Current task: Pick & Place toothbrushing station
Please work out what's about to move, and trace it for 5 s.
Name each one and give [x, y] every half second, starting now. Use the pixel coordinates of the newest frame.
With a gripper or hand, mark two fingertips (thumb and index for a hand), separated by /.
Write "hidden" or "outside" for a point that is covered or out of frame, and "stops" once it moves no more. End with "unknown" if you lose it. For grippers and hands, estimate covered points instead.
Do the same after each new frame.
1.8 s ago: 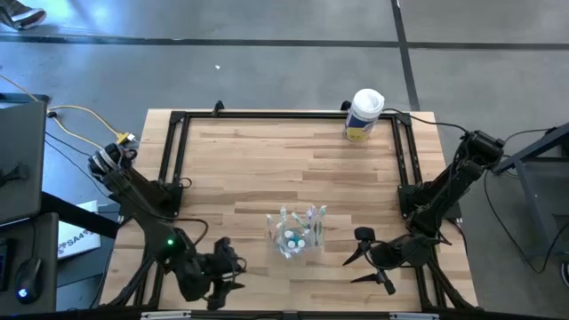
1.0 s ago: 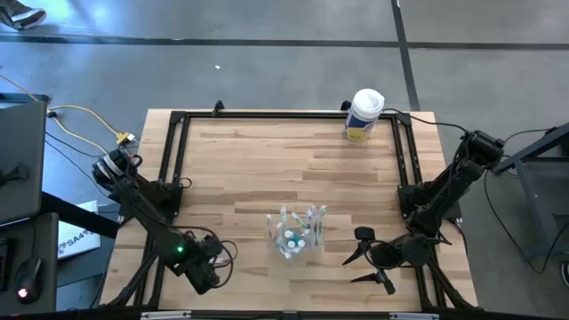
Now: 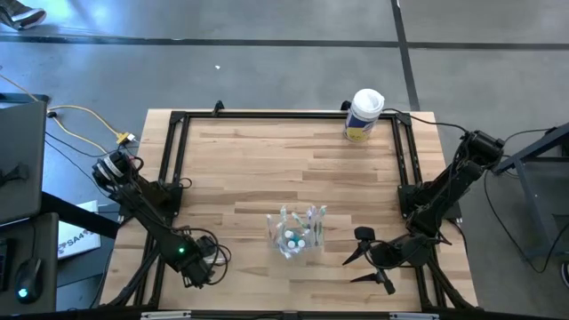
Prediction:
plastic-wrapped toothbrush: [205, 265] [205, 265] [205, 262] [207, 252] [247, 258] [276, 259] [305, 261] [315, 259] [323, 256] [329, 253] [330, 248]
robot's left gripper: [188, 253]/[191, 264] [189, 254]/[192, 264] [184, 261]/[184, 262] [188, 254]/[189, 255] [242, 251]/[242, 252] [284, 269]/[283, 269] [307, 240]/[307, 239] [309, 239]/[308, 239] [319, 229]/[318, 229] [326, 226]/[325, 226] [331, 227]/[330, 227]
robot's right gripper: [351, 281]/[344, 266] [351, 281]/[344, 266] [350, 281]/[343, 266] [344, 275]/[338, 259] [345, 276]/[339, 260] [358, 293]/[347, 280] [344, 277]/[335, 264] [332, 259]/[323, 246] [331, 257]/[321, 242] stops

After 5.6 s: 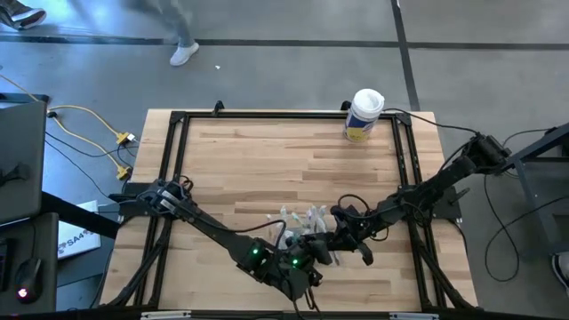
plastic-wrapped toothbrush: [332, 244] [335, 242] [340, 235] [358, 229] [391, 238] [384, 243] [372, 239] [351, 221] [336, 222] [330, 222] [324, 223]
robot's left gripper: [333, 232]/[331, 231] [336, 239]/[331, 241] [327, 245]/[324, 249] [305, 241]/[308, 247] [283, 224]/[285, 231] [249, 210]/[249, 211] [234, 202]/[234, 202] [237, 206]/[237, 206] [237, 207]/[237, 207] stops
robot's right gripper: [324, 249]/[323, 248] [325, 251]/[324, 250] [332, 246]/[332, 246] [346, 238]/[346, 238] [373, 248]/[372, 247] [373, 244]/[373, 244] [355, 255]/[355, 254] [339, 225]/[339, 225] [320, 229]/[320, 228] [311, 235]/[311, 235] [310, 234]/[310, 233]

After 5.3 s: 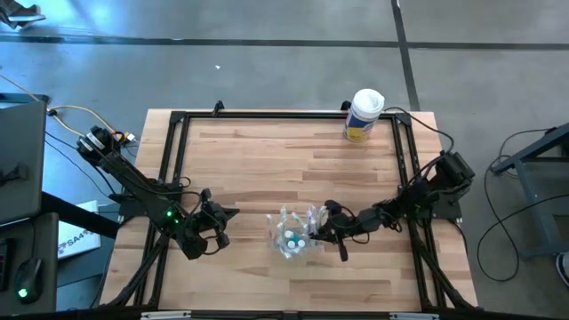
hand on the left: outside outside outside [0, 280]/[10, 266] [7, 268]/[24, 262] [14, 269]/[28, 262] stops
robot's left gripper: [239, 210]/[239, 210] [240, 211]/[240, 211] [240, 212]/[240, 212] [240, 213]/[240, 213] [240, 213]/[240, 213] [242, 219]/[242, 219] [234, 206]/[234, 206] [234, 196]/[234, 196] [228, 200]/[228, 200] [224, 208]/[224, 208] [221, 203]/[221, 203]
robot's right gripper: [310, 237]/[310, 236] [310, 235]/[309, 234] [311, 239]/[309, 232] [312, 241]/[309, 232] [316, 239]/[315, 230] [334, 244]/[332, 235] [354, 226]/[353, 225] [374, 208]/[374, 208] [364, 212]/[364, 212] stops

